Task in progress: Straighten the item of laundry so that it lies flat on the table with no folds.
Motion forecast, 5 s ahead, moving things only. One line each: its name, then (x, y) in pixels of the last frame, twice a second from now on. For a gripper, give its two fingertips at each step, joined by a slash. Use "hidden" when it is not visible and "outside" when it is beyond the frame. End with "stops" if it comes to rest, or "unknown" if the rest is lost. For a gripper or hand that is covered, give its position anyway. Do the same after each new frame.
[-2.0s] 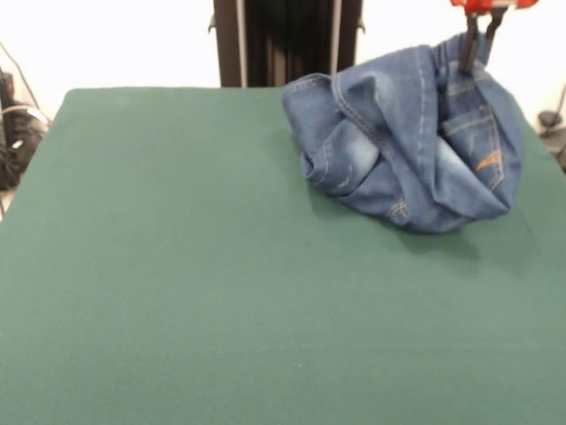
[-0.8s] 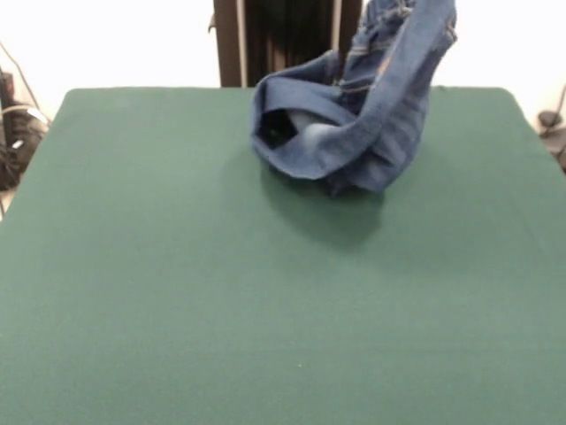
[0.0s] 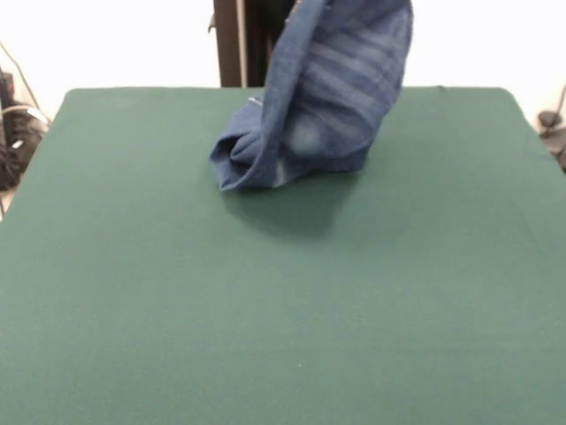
blue denim jeans: (323, 99) (324, 102) (328, 101) (353, 118) (359, 155) (361, 167) (365, 183) (369, 196) (371, 203) (383, 230) (387, 239)
gripper: outside outside outside outside (496, 23)/(494, 23) (462, 84)/(460, 83) (455, 116)/(453, 115) (465, 149)/(463, 149) (470, 168)/(468, 168) (506, 175)/(466, 174) (505, 177)/(465, 176)

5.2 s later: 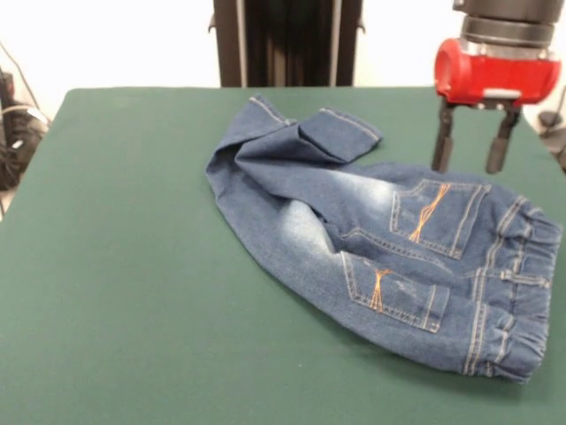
gripper: (492, 173)/(453, 172) (407, 147)/(367, 143) (311, 145)/(272, 140) (290, 144)/(254, 142) (285, 138)/(252, 137) (256, 140)/(225, 139) (244, 155)/(214, 155) (246, 171)/(217, 172) (244, 177)/(216, 178) (236, 172)/(208, 174) (232, 175)/(205, 177)

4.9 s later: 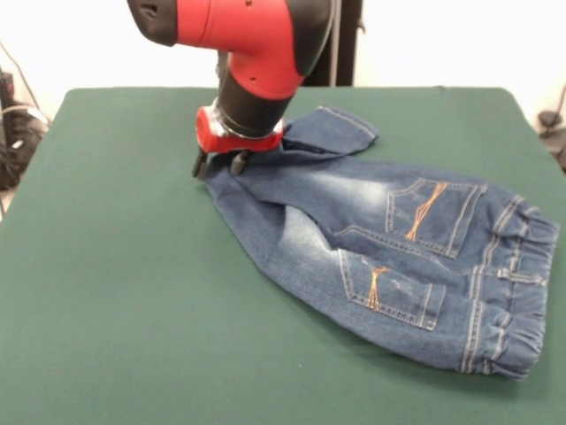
blue denim jeans: (383, 237) (382, 237) (381, 237) (380, 236) (376, 235) (371, 233) (367, 230) (363, 227) stops
gripper: (233, 173)/(206, 175) (230, 175)/(202, 176) (227, 174)/(199, 175) (225, 173)/(197, 174) (218, 169)/(190, 169) (215, 164)/(188, 164) (212, 161)/(184, 161) (209, 153)/(181, 154) (211, 150)/(183, 150) (211, 150)/(184, 150) (204, 150)/(204, 150)

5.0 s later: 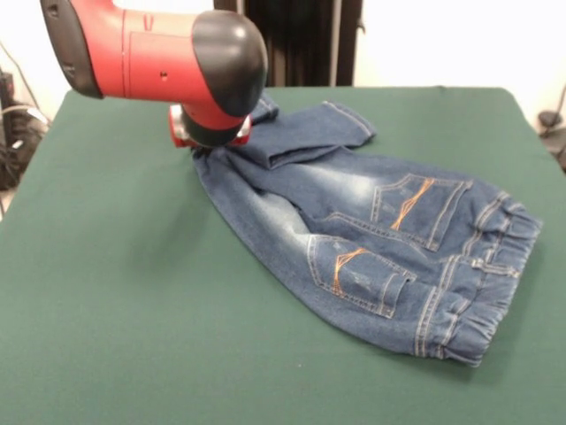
blue denim jeans: (363, 226) (361, 226) (358, 226) (348, 225) (341, 225) stops
gripper: (204, 150)/(204, 150) (204, 150)/(204, 150) (188, 153)/(188, 153) (145, 168)/(145, 168) (120, 168)/(120, 168) (120, 183)/(120, 183) (120, 182)/(120, 182) (123, 183)/(123, 183) (144, 183)/(132, 190) (160, 178)/(137, 194) (156, 172)/(137, 187)

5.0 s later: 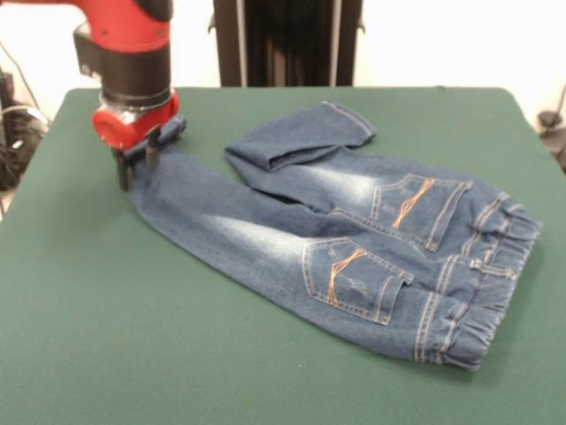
gripper: (156, 171)/(136, 186) (179, 126)/(161, 139) (203, 101)/(179, 112) (197, 98)/(173, 108) (222, 102)/(201, 113) (235, 114)/(215, 125) (228, 116)/(208, 125) (221, 129)/(201, 137) (209, 128)/(187, 136) (194, 126)/(171, 133) (208, 137)/(187, 145)

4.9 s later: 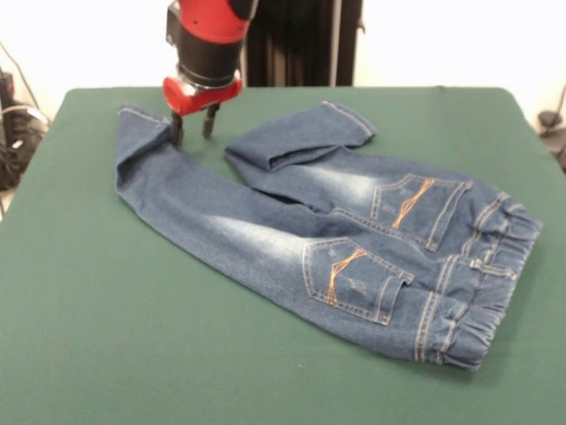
blue denim jeans: (339, 227) (339, 227) (339, 227) (339, 227) (336, 226) (333, 226) (331, 226) (327, 226) (320, 226) stops
gripper: (206, 135)/(184, 143) (208, 140)/(187, 148) (206, 141)/(186, 149) (203, 141)/(184, 150) (196, 141)/(176, 150) (190, 140)/(170, 150) (185, 140)/(165, 150) (183, 141)/(160, 150) (151, 129)/(126, 133) (135, 117)/(109, 120) (135, 116)/(109, 120)

